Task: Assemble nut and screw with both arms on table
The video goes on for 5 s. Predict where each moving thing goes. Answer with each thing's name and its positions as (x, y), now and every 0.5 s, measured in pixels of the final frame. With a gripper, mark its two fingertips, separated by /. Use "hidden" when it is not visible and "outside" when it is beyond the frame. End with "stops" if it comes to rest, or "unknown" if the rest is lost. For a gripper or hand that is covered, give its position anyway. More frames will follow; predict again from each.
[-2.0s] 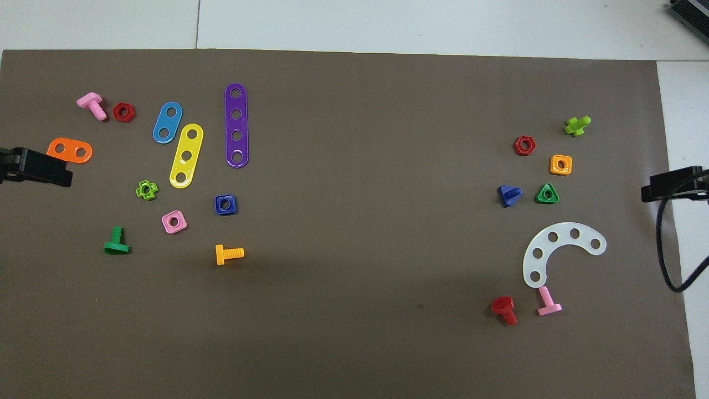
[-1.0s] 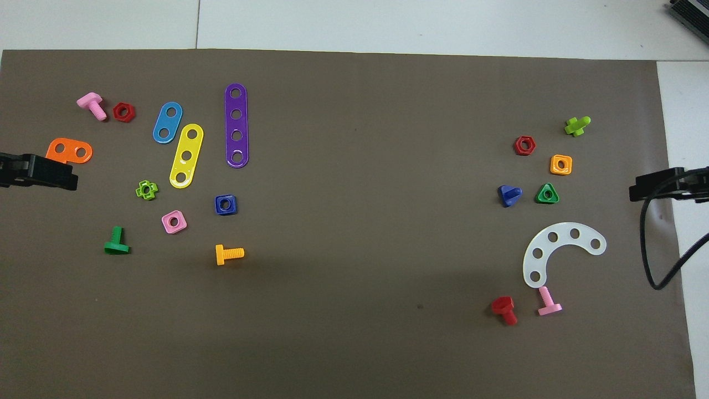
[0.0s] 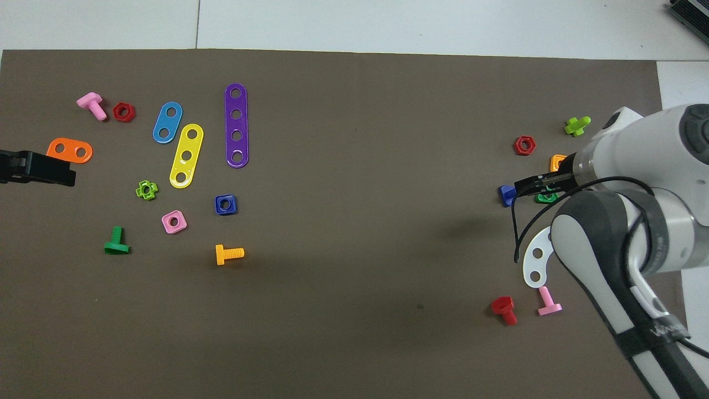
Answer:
blue triangular-head screw: (510, 195) (510, 195) (510, 195) (508, 192) (506, 189) (505, 187) (505, 186) (504, 185) (438, 162) hidden hidden
robot's left gripper: (66, 177)/(1, 175) (65, 166)/outside (65, 166)/outside (69, 170)/(4, 168) (73, 182)/(9, 179) (84, 188)/(21, 185) (84, 185)/(21, 181) (85, 185)/(22, 181) (97, 187)/(36, 185) (178, 174)/(129, 177) (209, 176)/(169, 181)
robot's right gripper: (568, 183)/(523, 190) (536, 184)/(498, 194) (522, 197)/(502, 203) (516, 198)/(509, 200) (511, 196)/(511, 196) (520, 188)/(501, 193) (514, 186)/(499, 190) (511, 184)/(503, 186) (459, 159)/(450, 161) (342, 166)/(334, 165) (334, 169)/(326, 168)

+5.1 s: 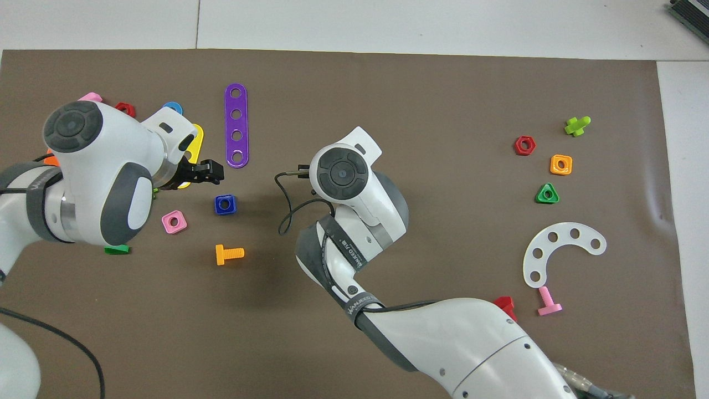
blue square nut: (226, 204) (226, 204) (226, 204) (226, 203) (255, 193) (304, 178) (323, 176) (326, 174) (328, 176) stops
robot's left gripper: (214, 177)/(175, 183) (234, 192)/(201, 197) (235, 201)/(210, 206) (235, 202)/(216, 206) (251, 183)/(232, 187) (313, 174)/(295, 180) (329, 172)/(311, 180) (333, 169)/(315, 177) (335, 171)/(318, 179) (334, 174)/(317, 181) (336, 174)/(313, 184)
robot's right gripper: (334, 171)/(326, 171) (353, 167)/(320, 165) (488, 121)/(440, 113) (607, 130)/(552, 123) outside/(649, 160) outside/(651, 185) (707, 202)/(644, 191) stops

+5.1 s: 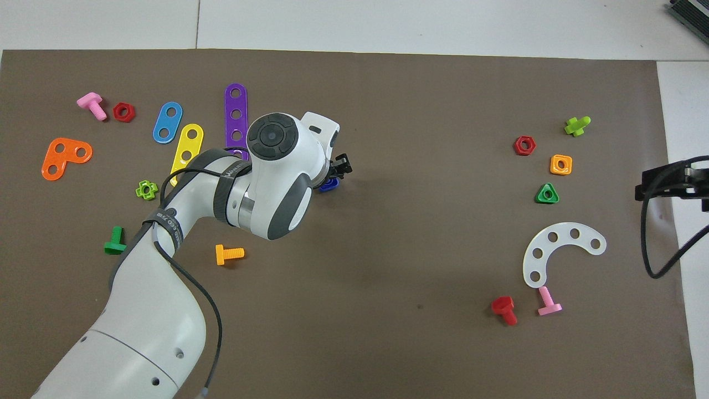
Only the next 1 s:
robot's left gripper: (338, 173)/(309, 184) (297, 142)/(258, 158) (166, 154)/(121, 157)

